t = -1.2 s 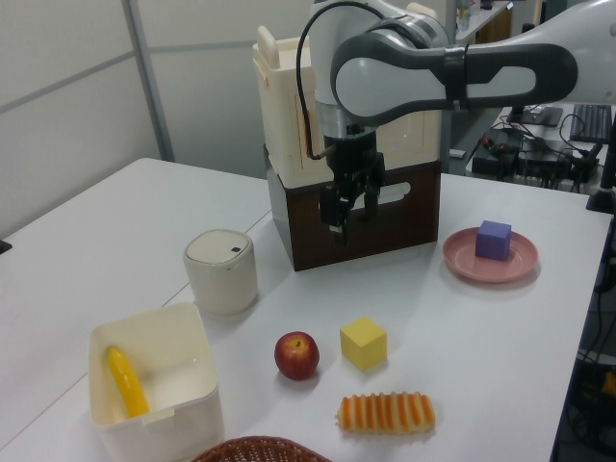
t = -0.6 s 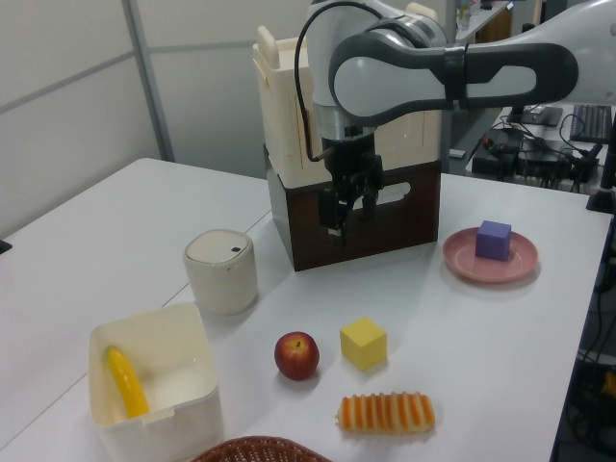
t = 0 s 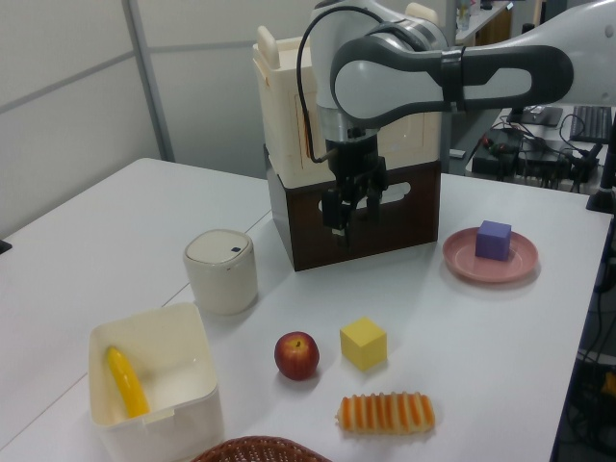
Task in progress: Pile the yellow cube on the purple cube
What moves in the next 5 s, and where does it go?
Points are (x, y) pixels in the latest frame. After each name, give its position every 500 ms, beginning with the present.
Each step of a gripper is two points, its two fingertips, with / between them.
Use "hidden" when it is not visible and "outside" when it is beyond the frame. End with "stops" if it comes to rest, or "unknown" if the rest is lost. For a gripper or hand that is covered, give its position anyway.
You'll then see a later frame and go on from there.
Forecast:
yellow cube: (364, 344) (364, 344) (364, 344) (364, 344) (364, 344) (365, 343) (371, 325) (381, 288) (401, 246) (441, 226) (479, 209)
gripper: (374, 220)/(346, 245) (376, 233)/(341, 254) (380, 265)/(341, 284) (382, 305)/(345, 328) (384, 319)/(349, 343) (384, 333)/(355, 356) (380, 333)/(360, 350) (394, 284)/(378, 300) (411, 243)/(400, 259) (456, 219)/(451, 233) (489, 206)/(485, 219)

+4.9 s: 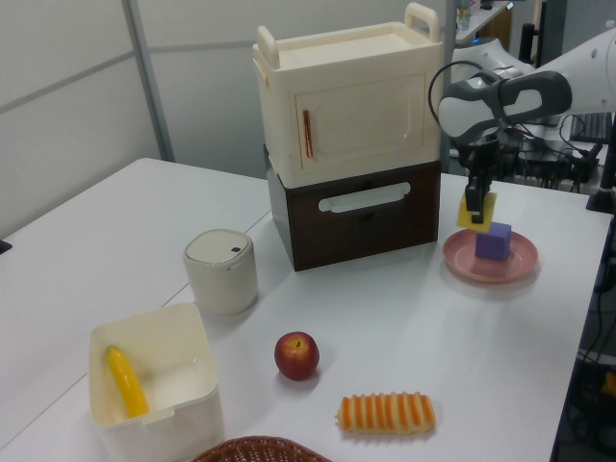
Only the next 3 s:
yellow cube: (476, 211) (490, 201) (505, 205) (496, 215) stops
gripper: (484, 208)/(479, 222) (497, 200)/(492, 213) (515, 203)/(512, 215) (502, 215)/(498, 227) (501, 207)/(494, 225) (498, 190)/(490, 208) (453, 196)/(438, 214)

